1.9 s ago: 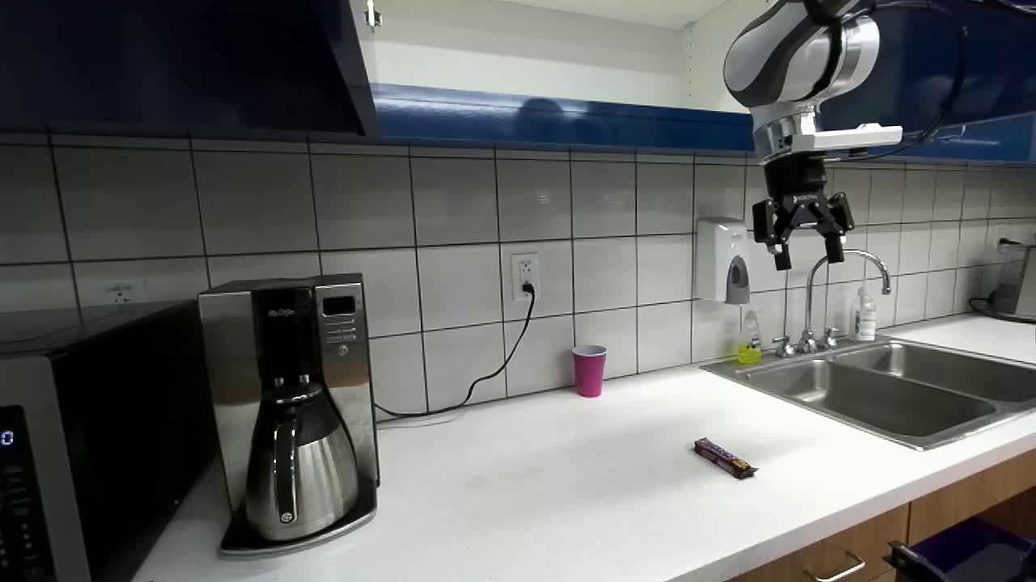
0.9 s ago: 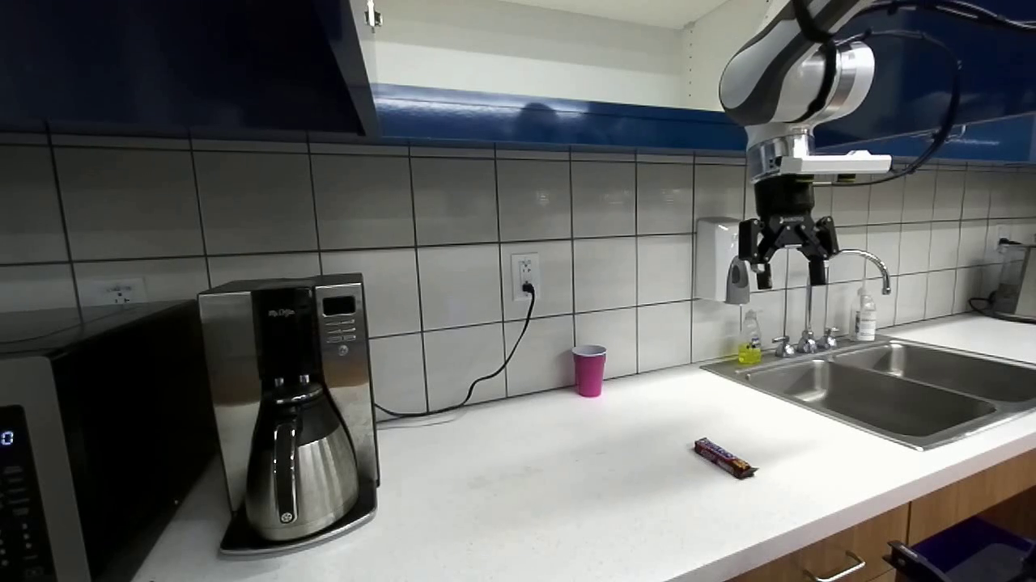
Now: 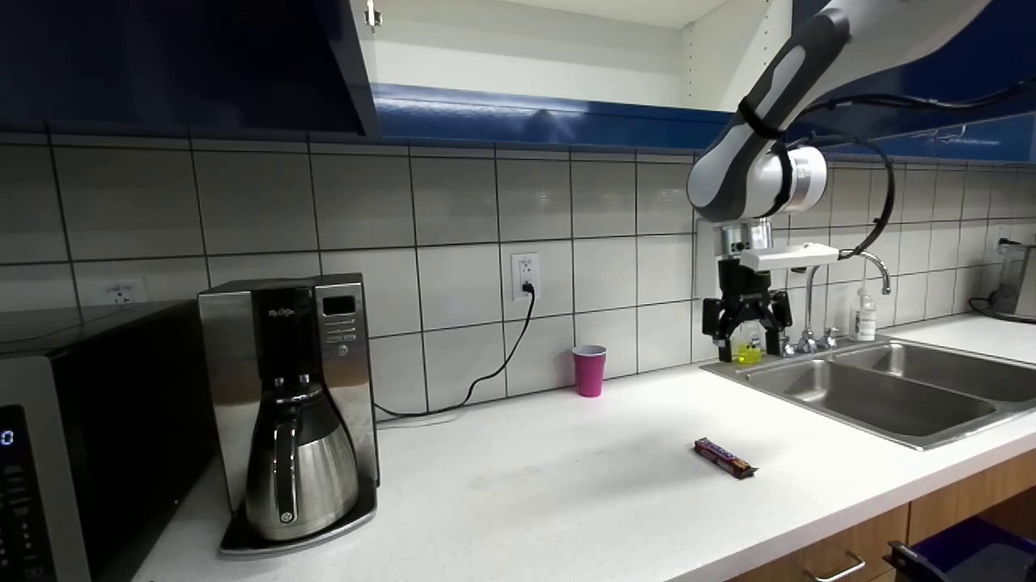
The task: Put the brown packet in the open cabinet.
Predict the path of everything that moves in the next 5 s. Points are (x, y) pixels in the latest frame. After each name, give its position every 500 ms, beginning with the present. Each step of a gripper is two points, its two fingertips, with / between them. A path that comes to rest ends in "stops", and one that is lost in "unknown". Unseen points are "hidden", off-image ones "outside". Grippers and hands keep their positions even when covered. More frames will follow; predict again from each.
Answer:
gripper: (771, 354)/(729, 362) (762, 395)/(721, 404) (755, 421)/(716, 432) (751, 437)/(713, 449) (747, 441)/(709, 453) (745, 441)/(706, 453) (742, 442)/(705, 454) (741, 444)/(703, 456) (735, 455)/(710, 462) (725, 459)/(716, 462) (724, 452)/(715, 455)

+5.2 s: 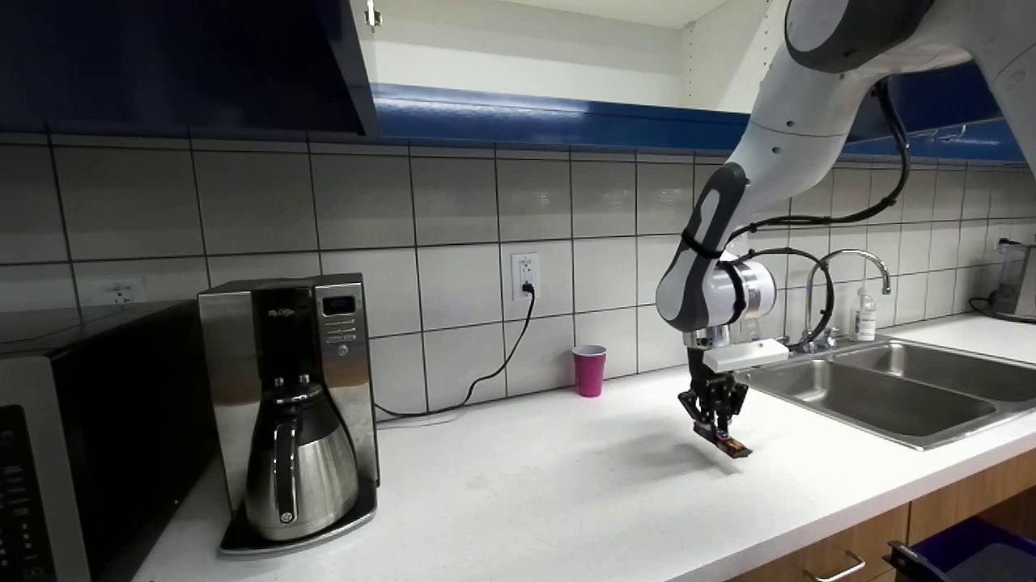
brown snack packet: (722, 440) (730, 422) (750, 409) (776, 378) (798, 303) (795, 189) (759, 89) (712, 45) (679, 43) (656, 56) (633, 69)
gripper: (723, 440)/(714, 443) (729, 421)/(719, 424) (750, 410)/(740, 414) (776, 385)/(766, 388) (797, 312)/(786, 315) (800, 190)/(788, 192) (757, 83)/(744, 84) (712, 43)/(699, 43) (675, 40)/(662, 40) (646, 55)/(634, 55) (632, 75)/(620, 75)

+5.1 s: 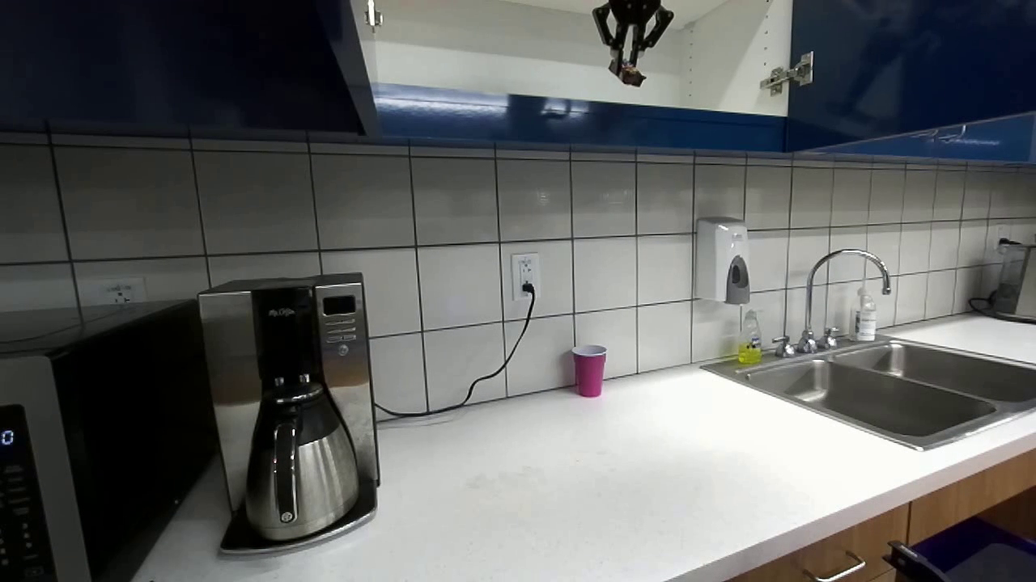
brown snack packet: (626, 73) (616, 83) (609, 93) stops
gripper: (630, 75)/(619, 75) (620, 85)/(609, 85) (613, 96)/(602, 96) (618, 104)/(595, 103) (637, 95)/(591, 94) (648, 79)/(602, 78) (677, 44)/(626, 45) (711, 42)/(656, 45) (740, 64)/(685, 68) (771, 117)/(715, 123) (795, 198)/(741, 208)

